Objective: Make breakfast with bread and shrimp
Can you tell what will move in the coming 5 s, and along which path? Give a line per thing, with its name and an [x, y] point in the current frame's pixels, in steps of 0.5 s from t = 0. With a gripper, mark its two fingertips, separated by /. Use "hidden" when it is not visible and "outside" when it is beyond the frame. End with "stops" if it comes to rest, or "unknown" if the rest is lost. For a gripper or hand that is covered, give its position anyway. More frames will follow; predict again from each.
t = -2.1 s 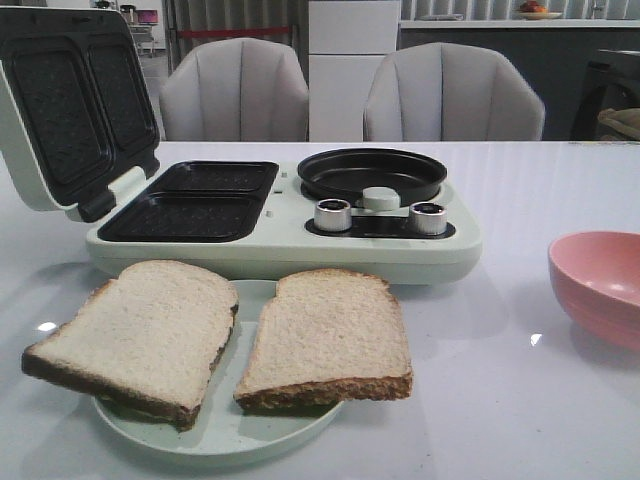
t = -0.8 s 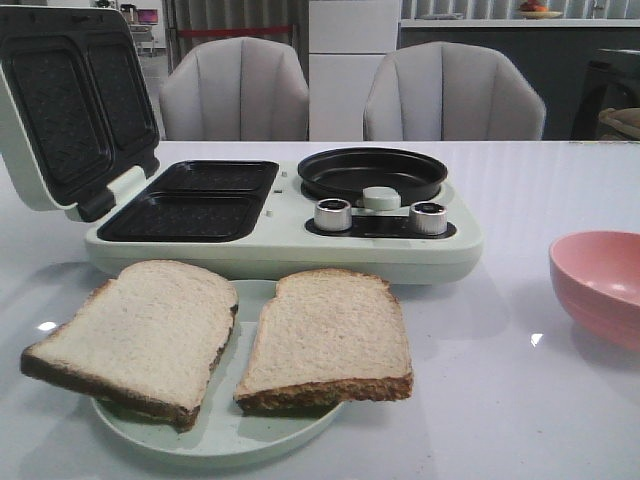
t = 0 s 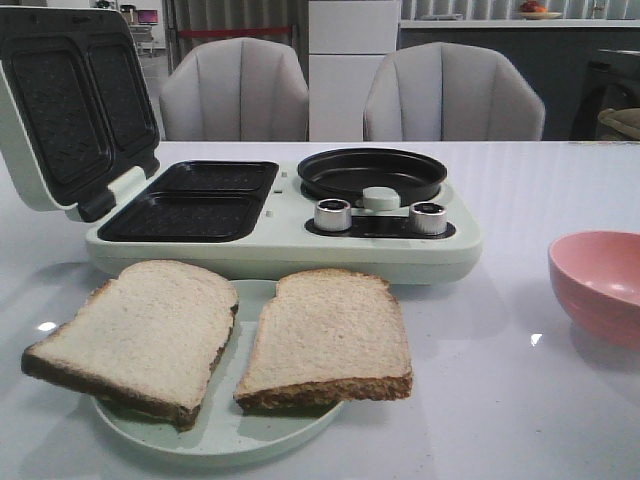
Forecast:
pale bread slice: [140, 340] [140, 340] [140, 340] [140, 340] [140, 340] [141, 339] [144, 336] [142, 281] [160, 206] [192, 133] [215, 107]
robot's left gripper: outside outside outside outside [64, 261]/[44, 361] [109, 295]/[84, 387] [109, 312]/[99, 356] [111, 281]/[107, 309] [72, 59]/[79, 90] [127, 28]/[133, 52] [189, 60]/[193, 77]

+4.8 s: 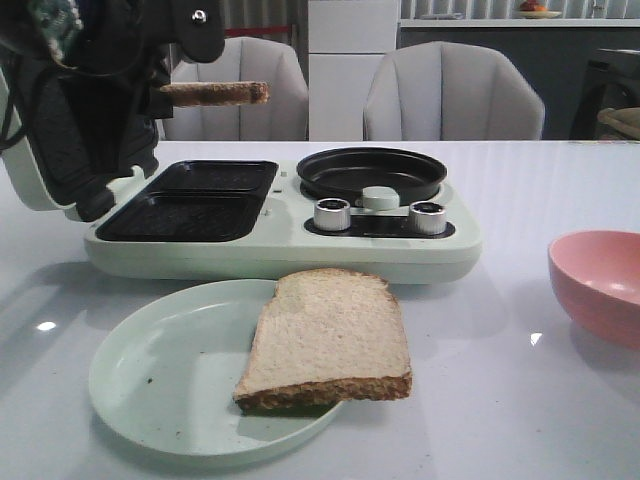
pale bread slice: [208, 94] [222, 122] [220, 151] [220, 163] stops
robot's left gripper: [168, 47]/[173, 67] [193, 82]/[197, 98] [200, 117]/[203, 135] [189, 99]/[196, 140] [137, 4]/[164, 56] outside/[54, 13] outside outside outside outside outside
robot's right gripper: outside outside outside outside outside outside outside outside outside outside [471, 286]/[537, 329]

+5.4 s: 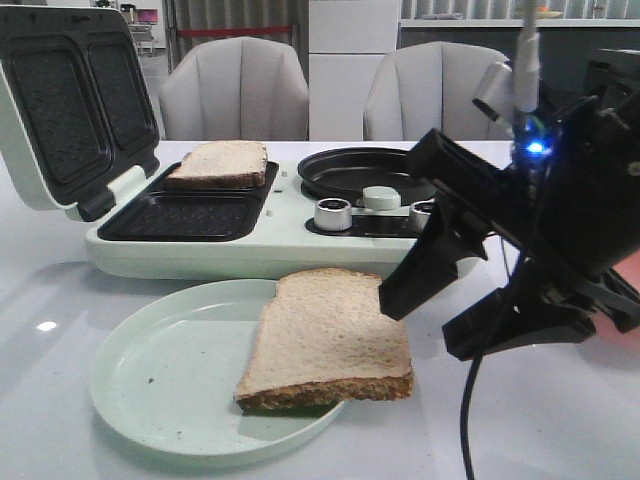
brownish bread slice: [327, 340] [327, 340] [325, 341] [305, 243] [215, 142] [174, 149] [182, 188] [184, 193] [186, 198] stops
robot's right gripper: [389, 305]/[447, 344] [356, 327]/[407, 360] [361, 336]/[388, 354] [344, 225]/[370, 246] [236, 86]/[261, 109] [189, 130]/[209, 146] [190, 150]/[232, 180] [201, 125]/[248, 148] [381, 34]/[441, 38] [604, 24]/outside outside

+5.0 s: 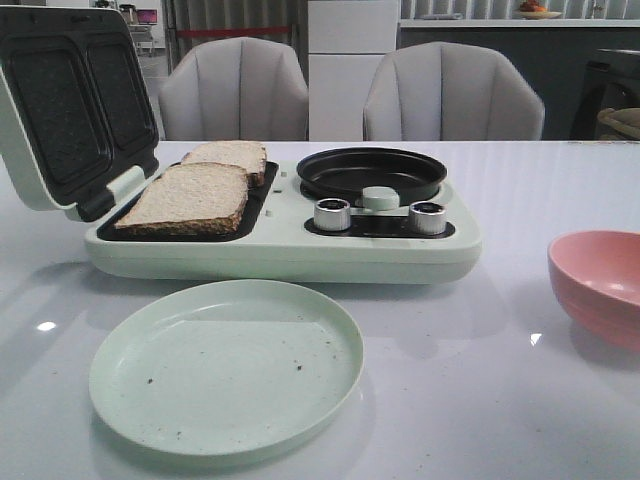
mint sandwich maker lid: [73, 110] [73, 110] [73, 110] [73, 110] [73, 110] [79, 107] [137, 137] [186, 171] [189, 179] stops
robot's left gripper: outside outside outside outside outside outside/[9, 42] [79, 23]/[87, 15] outside outside outside outside

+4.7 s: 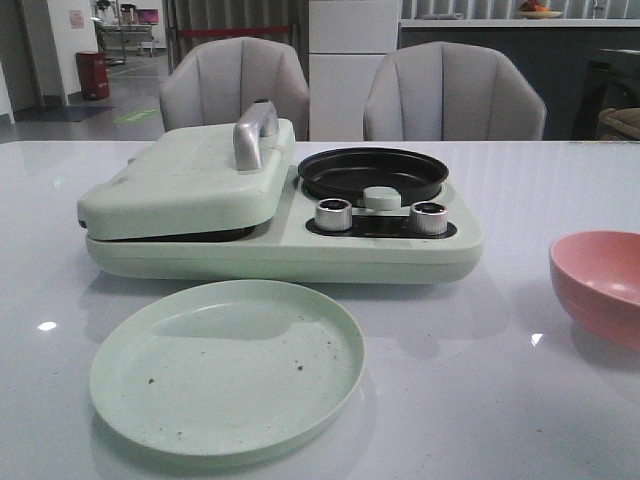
pink bowl: [624, 288] [624, 288] [624, 288] [626, 288] [614, 220] [570, 117] [460, 29] [427, 30] [407, 47] [391, 57] [385, 46]
orange shrimp: hidden hidden hidden hidden hidden [566, 144] [453, 67] [421, 70] [403, 89] [388, 101] [381, 97]
orange shrimp: hidden hidden hidden hidden hidden [593, 146] [479, 70] [442, 76] [420, 97] [401, 125] [390, 175]
robot's right gripper: outside outside outside outside outside [638, 50]/outside outside outside [394, 37]/[400, 17] outside outside

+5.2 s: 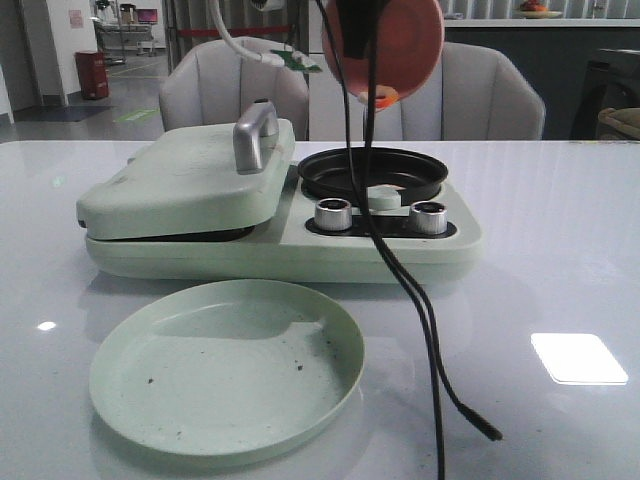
pink bowl: [383, 42] [413, 35] [521, 66] [605, 200] [632, 273] [621, 282] stops

